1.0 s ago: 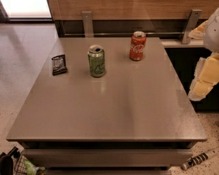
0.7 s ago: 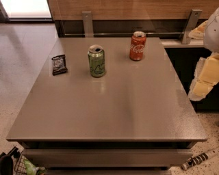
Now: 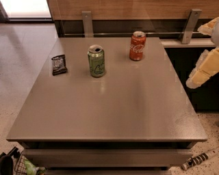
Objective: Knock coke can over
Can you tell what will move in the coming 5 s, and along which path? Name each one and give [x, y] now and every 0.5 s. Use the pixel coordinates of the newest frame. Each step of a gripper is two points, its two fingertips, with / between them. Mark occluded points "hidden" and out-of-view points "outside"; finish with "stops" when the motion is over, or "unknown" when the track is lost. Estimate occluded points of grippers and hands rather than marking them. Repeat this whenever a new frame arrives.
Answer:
red Coca-Cola can: [138, 46] [138, 46] [138, 46] [138, 46] [138, 46] [138, 46] [138, 46] [137, 46] [136, 46] [139, 44] [142, 41]
robot gripper: [189, 85]/[199, 30] [169, 64]/[188, 25] [154, 49]/[177, 20] [145, 46]/[168, 22] [141, 49]/[164, 26] [136, 52]/[157, 31] [132, 54]/[153, 33] [128, 50]/[140, 38] [129, 48]/[135, 41] [132, 45]/[138, 38] [135, 43]/[140, 35]

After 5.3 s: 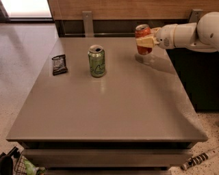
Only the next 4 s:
red Coca-Cola can: [144, 39] [147, 39] [147, 42] [144, 46] [140, 51] [138, 55] [138, 55] [137, 56] [137, 57]
robot gripper: [137, 41]/[142, 33] [140, 43]/[144, 35] [140, 46]/[143, 38] [138, 51]/[141, 42] [134, 57]/[136, 47] [131, 60]/[134, 50] [132, 60]/[134, 50] [131, 62]/[133, 50] [130, 67]/[133, 50]

